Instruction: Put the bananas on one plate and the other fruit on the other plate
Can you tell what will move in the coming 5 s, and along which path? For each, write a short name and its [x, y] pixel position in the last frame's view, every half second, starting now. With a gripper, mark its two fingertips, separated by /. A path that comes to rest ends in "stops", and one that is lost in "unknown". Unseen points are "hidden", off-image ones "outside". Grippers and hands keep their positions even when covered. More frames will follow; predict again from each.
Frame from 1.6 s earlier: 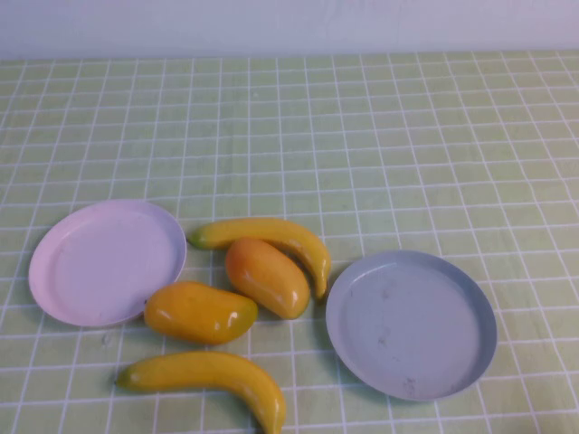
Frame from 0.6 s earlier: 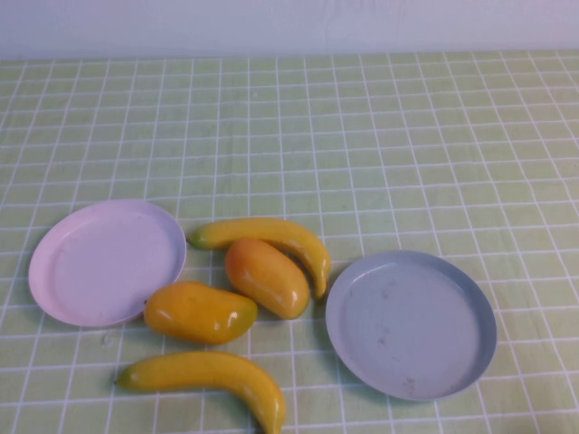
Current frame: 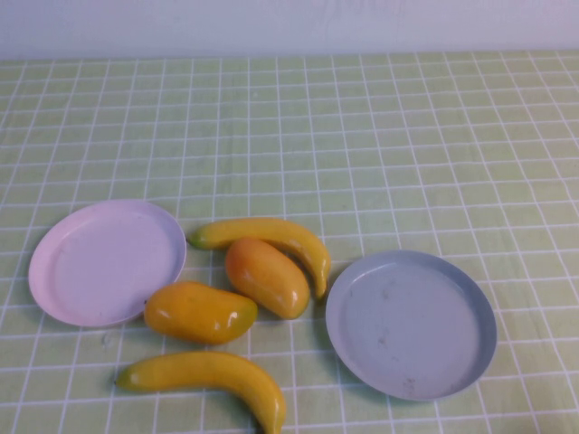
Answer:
yellow mango with green tip: [199, 313] [199, 313] [199, 313] [199, 313] [199, 313] [199, 313] [198, 311] [170, 280] [95, 222] [70, 248] [76, 257]
robot's left gripper: outside [0, 356]/[0, 356] [80, 307]/[80, 307] [192, 293]/[193, 307] [202, 268]/[194, 328] [210, 283]/[198, 339] [209, 297]/[198, 343] [195, 255]/[195, 301] [61, 211]/[100, 237] [60, 248]/[98, 265] [51, 220]/[99, 241]

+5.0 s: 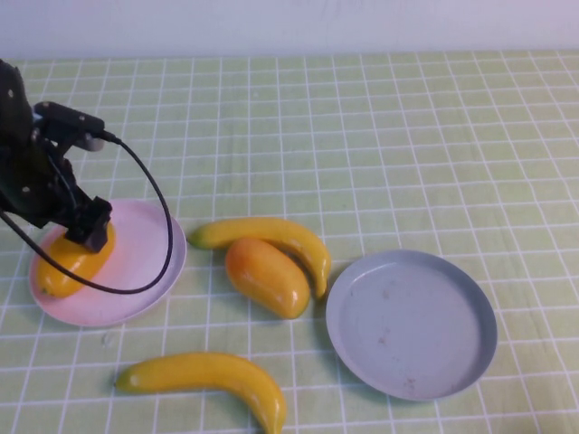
orange-red mango: [267, 278] [265, 280] [263, 282] [261, 284] [258, 271] [187, 226] [134, 249] [138, 258] stops
robot's left gripper: [52, 224]/[100, 246] [216, 202]/[216, 251] [294, 234]/[274, 282] [288, 265]/[267, 310] [286, 270]/[268, 312] [171, 201]/[207, 229] [119, 222]/[161, 239] [110, 211]/[163, 230] [87, 158]/[89, 159] outside outside

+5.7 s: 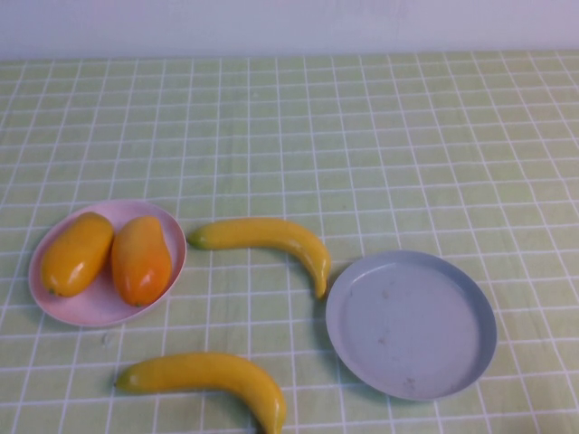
yellow banana: [210, 380] [210, 380] [210, 380] [210, 380] [210, 380] [210, 380] [210, 380] [210, 380] [210, 380] [214, 371] [406, 242]
robot's right gripper: outside outside outside outside outside outside [514, 340]/[517, 338] [270, 395]/[291, 342] [213, 398]/[228, 346] [229, 382]/[238, 352] [400, 254]/[430, 242]

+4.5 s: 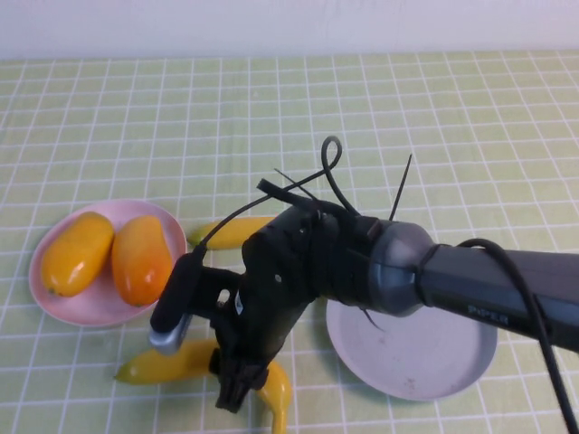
yellow banana: [214, 371] [406, 242] [424, 278] [440, 308] [438, 314] stops
yellow banana: [268, 243] [268, 243] [268, 243] [268, 243] [268, 243] [268, 243] [268, 243] [276, 232] [300, 210] [361, 263] [394, 312]
robot's right gripper: [229, 382]/[238, 352] [400, 254]/[430, 242] [446, 301]/[477, 296] [436, 326]/[484, 320] [396, 245]/[439, 223] [281, 215]/[302, 183] [277, 256]/[292, 225] [277, 248]/[291, 231] [305, 231]/[329, 222] [380, 263]/[409, 255] [388, 330]/[417, 327]

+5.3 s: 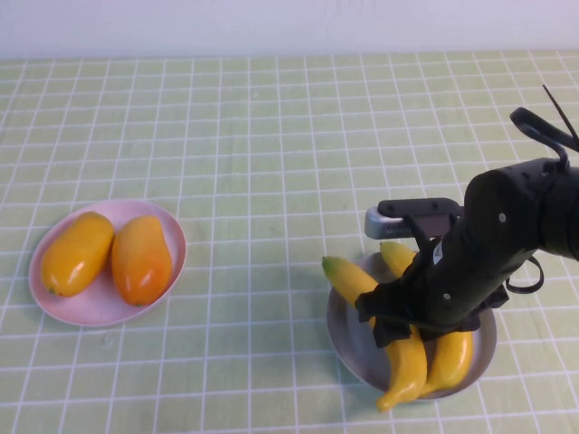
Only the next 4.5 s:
robot's right gripper: [381, 339]/[418, 335] [412, 274]/[430, 271] [535, 308]/[536, 308] [524, 306]/[524, 306] outside outside outside stops

